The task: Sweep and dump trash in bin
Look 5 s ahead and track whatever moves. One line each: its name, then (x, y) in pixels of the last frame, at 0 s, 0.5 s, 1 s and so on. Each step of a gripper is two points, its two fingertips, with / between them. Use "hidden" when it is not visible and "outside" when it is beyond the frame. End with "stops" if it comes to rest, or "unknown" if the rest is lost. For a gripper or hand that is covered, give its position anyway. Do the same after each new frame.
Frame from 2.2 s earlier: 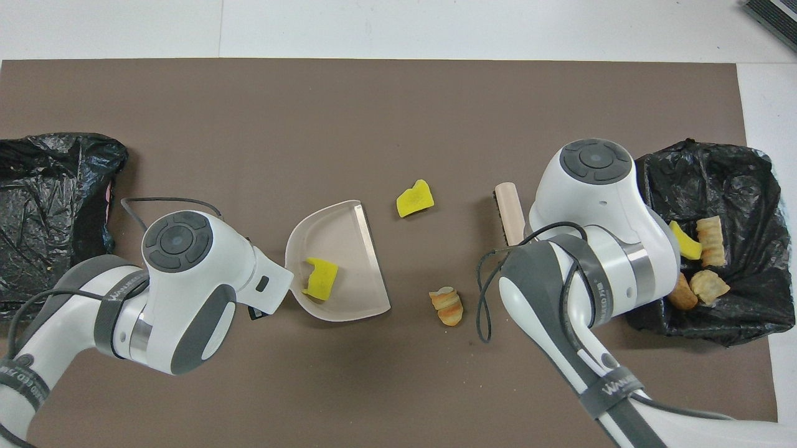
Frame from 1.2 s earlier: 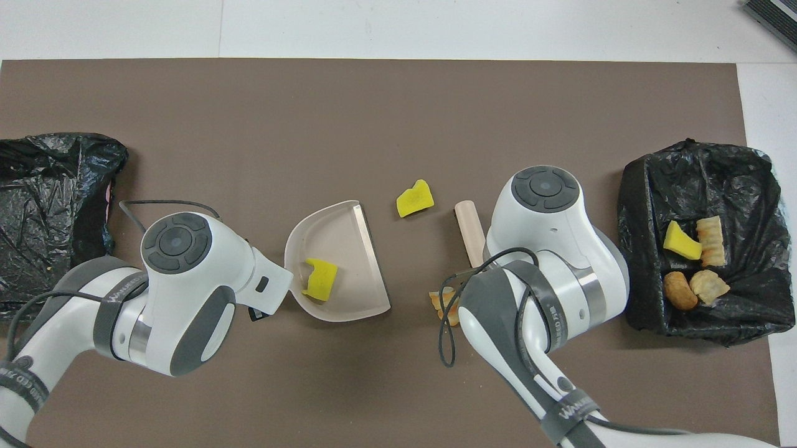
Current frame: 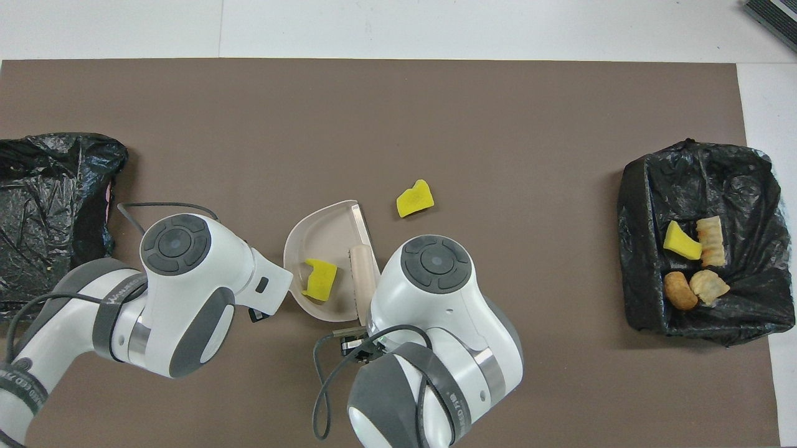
beige dustpan: (324, 265) (321, 263) (319, 260) (321, 262) (321, 264) (319, 263) (309, 253) (303, 245) (303, 240) (299, 239) (254, 217)
beige hand brush: (370, 324) hidden hidden (451, 323) (419, 295) (375, 291) (416, 269) (437, 256) (423, 256) (391, 278) (420, 273)
L-shaped yellow sponge piece: (320, 279) (318, 278) (317, 275) (318, 277) (318, 277) (315, 277) (306, 266) (301, 256) (299, 251) (285, 240) (240, 222)
notched yellow sponge piece: (415, 199) (415, 199) (415, 199) (415, 199) (413, 199) (409, 200) (407, 200) (395, 208) (374, 222) (333, 262) (293, 238)
striped croissant piece: hidden hidden hidden (433, 294) (397, 276) (356, 268) (333, 249) (328, 238) (327, 234) (315, 244) (273, 223)
robot's left gripper: (262, 291)/(257, 276) (262, 291)/(256, 277) (262, 291)/(256, 277) (262, 291)/(257, 276) (262, 291)/(257, 276) (261, 291)/(256, 276) (255, 287)/(247, 274) (252, 278)/(242, 266) (252, 278)/(243, 265) (251, 278)/(242, 266) (210, 262)/(198, 251)
robot's right gripper: (379, 355)/(366, 357) (440, 373)/(426, 371) (460, 387)/(448, 381) (443, 356)/(432, 351) (423, 314)/(411, 311) (368, 320)/(356, 320) (420, 298)/(407, 298) (471, 267)/(459, 268) (426, 278)/(415, 282) (402, 296)/(391, 302) (440, 299)/(428, 303)

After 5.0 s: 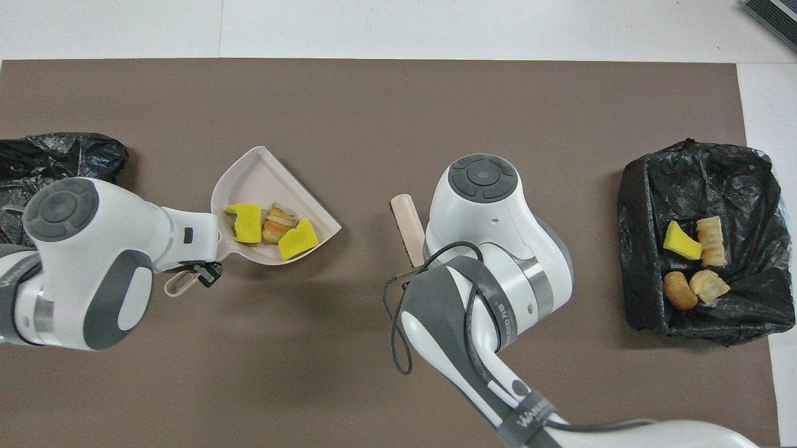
beige dustpan: (259, 218) (153, 200) (41, 194) (0, 229) (0, 249) hidden (0, 199) (22, 172) (123, 153) (263, 151) (352, 176)
beige hand brush: (422, 270) (390, 329) (369, 367) stops
L-shaped yellow sponge piece: (245, 223) (141, 207) (44, 197) hidden hidden hidden (2, 231) (2, 231) (2, 231) hidden (2, 231)
notched yellow sponge piece: (298, 239) (202, 214) (84, 204) (12, 235) hidden (13, 265) (8, 264) (7, 264) (7, 264) hidden (7, 264)
striped croissant piece: (278, 224) (178, 204) (61, 198) (0, 221) hidden (39, 237) (42, 239) (42, 239) (42, 239) hidden (42, 239)
robot's left gripper: (214, 263)/(203, 252) (107, 254)/(92, 245) outside outside outside outside outside outside (67, 211)/(46, 202) (255, 208)/(236, 205) (370, 226)/(353, 227)
robot's right gripper: (442, 296)/(430, 300) (398, 369)/(385, 370) (377, 398)/(364, 399) (396, 374)/(351, 374) (461, 310)/(409, 314) (554, 237)/(500, 249) (668, 194)/(611, 208) (742, 204)/(677, 212) (787, 225)/(715, 231) outside/(732, 237) outside/(744, 236)

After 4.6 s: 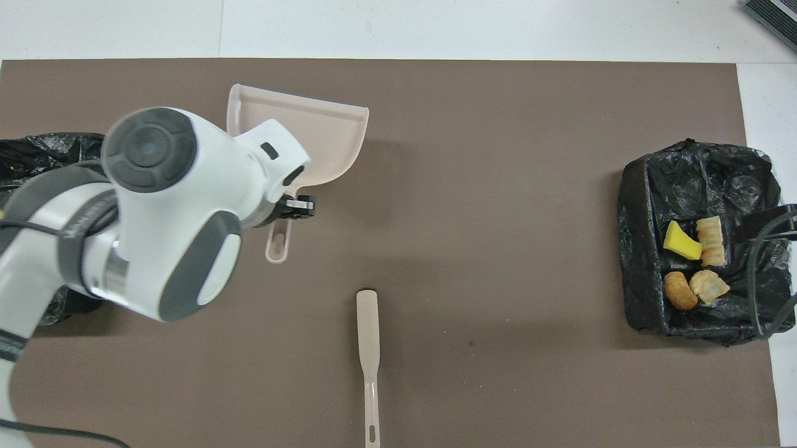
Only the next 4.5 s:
beige dustpan: (295, 152) (368, 183) (377, 185) (385, 185) stops
robot's left gripper: (291, 210)/(272, 209) (374, 227)/(358, 228) (375, 229)/(359, 229) (383, 226)/(362, 225) (337, 207)/(289, 213) (241, 212)/(188, 216) (147, 213)/(87, 215) (97, 234)/(24, 237) (74, 227)/outside (58, 228)/outside
robot's right gripper: outside/(733, 237) outside/(743, 235) outside/(748, 234) outside/(739, 236) outside/(735, 235) (777, 234)/(710, 231) stops

